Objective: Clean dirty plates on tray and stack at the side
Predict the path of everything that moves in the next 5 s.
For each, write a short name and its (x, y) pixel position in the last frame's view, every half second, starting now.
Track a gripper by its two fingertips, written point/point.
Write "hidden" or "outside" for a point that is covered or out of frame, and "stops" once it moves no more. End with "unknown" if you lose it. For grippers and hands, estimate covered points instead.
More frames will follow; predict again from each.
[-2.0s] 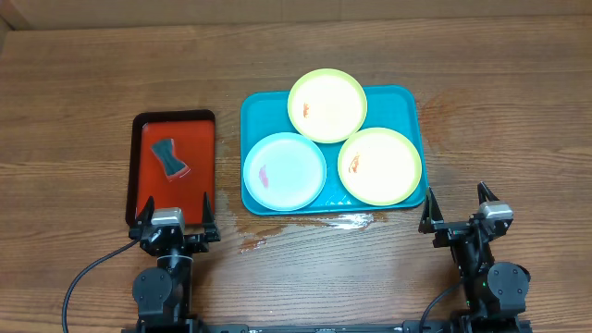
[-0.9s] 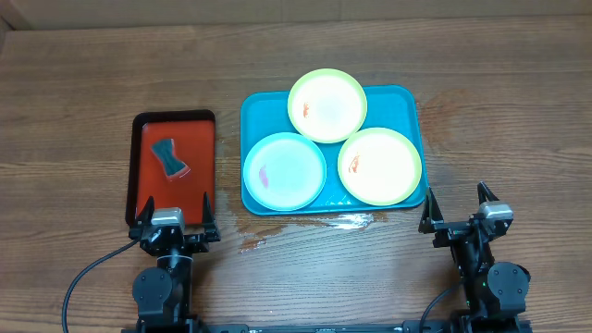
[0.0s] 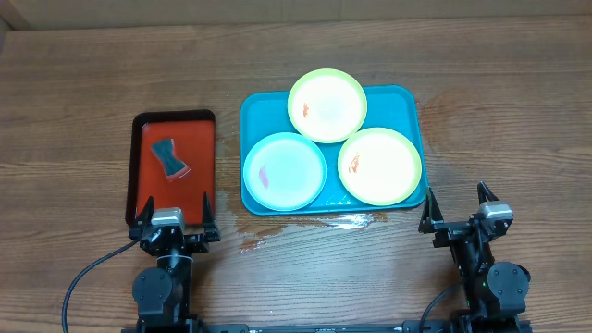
robot's left gripper: (154, 198)/(204, 194) (154, 198)/(204, 194) (163, 190)/(211, 189) (131, 170)/(191, 176) (161, 129)/(212, 128) (134, 138)/(182, 120) (149, 147)/(189, 126) (155, 153)/(192, 133) (147, 152)/(182, 128) (145, 150)/(179, 126) (155, 154)/(179, 136)

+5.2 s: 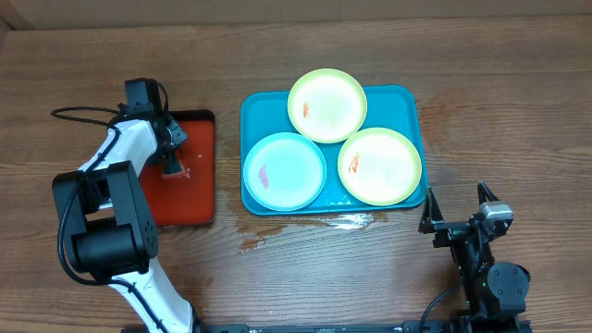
green and pink sponge: (170, 159) (172, 160) (173, 161) (172, 160) (165, 148) (166, 145) (166, 128) (206, 137) (258, 155) (289, 166) (289, 166)
robot's left gripper: (166, 146)/(168, 145) (156, 171)/(190, 148) (177, 168)/(178, 167) (165, 163)/(181, 154) (165, 152)/(165, 152) (159, 145)/(160, 145) (158, 124)/(159, 124) (280, 150)/(280, 150) (272, 170)/(305, 172) (229, 121)/(275, 113) (175, 143)/(219, 125)
robot's right gripper: (429, 188)/(478, 184) (429, 188)/(479, 184) (429, 188)/(478, 184) (429, 188)/(478, 184) (429, 188)/(478, 184) (429, 188)/(479, 184) (429, 188)/(478, 184) (429, 188)/(478, 184) (429, 188)/(478, 184) (429, 188)/(478, 184) (421, 189)/(468, 177)

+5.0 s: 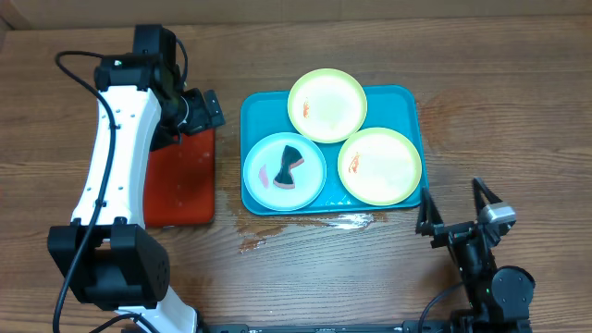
robot's left gripper: (175, 143)/(219, 125) (182, 145)/(225, 128) (184, 145)/(227, 128) (184, 143)/(227, 126) (184, 143)/(227, 126) (189, 143)/(231, 125) (227, 145)/(253, 138) (269, 153)/(293, 152) (280, 158)/(290, 158) (280, 165)/(291, 165) (286, 168)/(287, 168)
robot's right gripper: (421, 189)/(468, 177) (417, 201)/(455, 171) (351, 133)/(369, 129) (306, 159)/(334, 162) (315, 164)/(339, 168) (313, 166)/(337, 169) (323, 171)/(334, 172) (326, 172)/(331, 173) stops

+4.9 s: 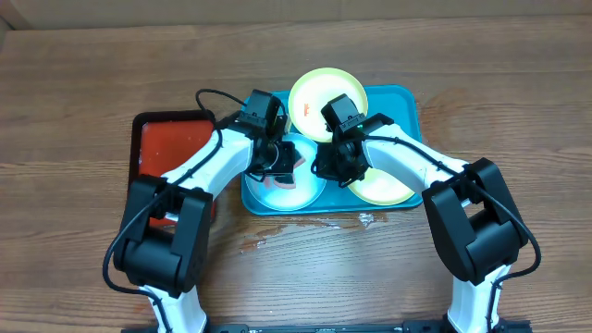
green and pink sponge: (289, 167) (276, 168) (264, 159) (276, 162) (252, 163) (229, 128) (164, 137) stops
light blue plate: (285, 171) (283, 171) (283, 171) (283, 171) (280, 170) (291, 168) (290, 132) (298, 110) (341, 100) (408, 96) (460, 97)
robot's left gripper: (284, 168)/(288, 168) (266, 172)/(266, 172) (263, 158)/(263, 158) (278, 162)/(278, 162) (243, 158)/(243, 158) (225, 122)/(225, 122) (160, 133)/(161, 133) stops
robot's right gripper: (327, 175)/(327, 175) (326, 175)/(326, 175) (326, 175)/(326, 175) (326, 175)/(326, 175) (323, 174)/(323, 174) (334, 166)/(334, 166) (323, 112)/(323, 112) (310, 92)/(310, 92) (320, 102)/(320, 102) (430, 85)/(430, 85) (503, 117)/(503, 117)

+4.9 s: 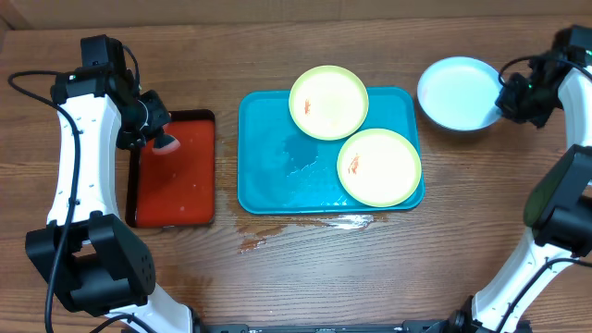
green and pink sponge: (164, 137) (164, 136) (164, 135) (164, 135) (164, 134) (169, 132) (187, 129) (221, 127) (260, 130) (283, 136) (273, 139)
light blue plate: (461, 93) (460, 111) stops
yellow plate: (328, 103) (328, 103) (328, 103) (328, 103) (322, 105) (304, 115) (292, 125) (291, 128) (292, 133) stops
robot's left gripper: (159, 133)/(160, 133) (159, 132)/(159, 131) (159, 130)/(159, 130) (159, 130)/(160, 130) (159, 130)/(160, 129) (162, 129)/(163, 129) (183, 126)/(183, 125) (221, 122)/(221, 122) (267, 127)/(267, 127) (282, 130)/(282, 130) (271, 135)/(272, 135)
robot's right gripper: (499, 111)/(499, 111) (491, 119)/(510, 132) (398, 65)/(426, 67) (362, 85)/(389, 83) (354, 94)/(362, 93) (342, 117)/(346, 116) (321, 107)/(331, 105) (328, 119)/(328, 119) (320, 132)/(337, 130) (327, 125)/(327, 125) (327, 126)/(327, 126)

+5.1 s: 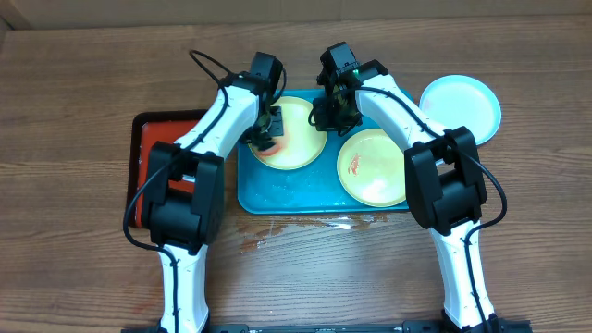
green and pink sponge: (269, 140) (279, 118) (285, 130) (239, 113) (186, 117) (175, 120) (165, 122) (154, 124) stops
yellow plate: (288, 133) (287, 133) (287, 133) (286, 132) (301, 109) (320, 105) (340, 101) (360, 96) (471, 93) (460, 110) (460, 110)
robot's left gripper: (261, 137)/(261, 137) (279, 112)/(279, 112) (276, 127)/(276, 127) (233, 108)/(234, 108) (181, 114)/(181, 114) (149, 123)/(149, 123) stops
robot's right gripper: (327, 126)/(327, 126) (327, 126)/(327, 126) (327, 126)/(327, 126) (328, 125)/(328, 125) (337, 84)/(337, 84) (309, 75)/(309, 75) (312, 78)/(312, 78) (408, 84)/(408, 84) (512, 103)/(513, 104) (480, 107)/(501, 120) (394, 120)/(412, 117)

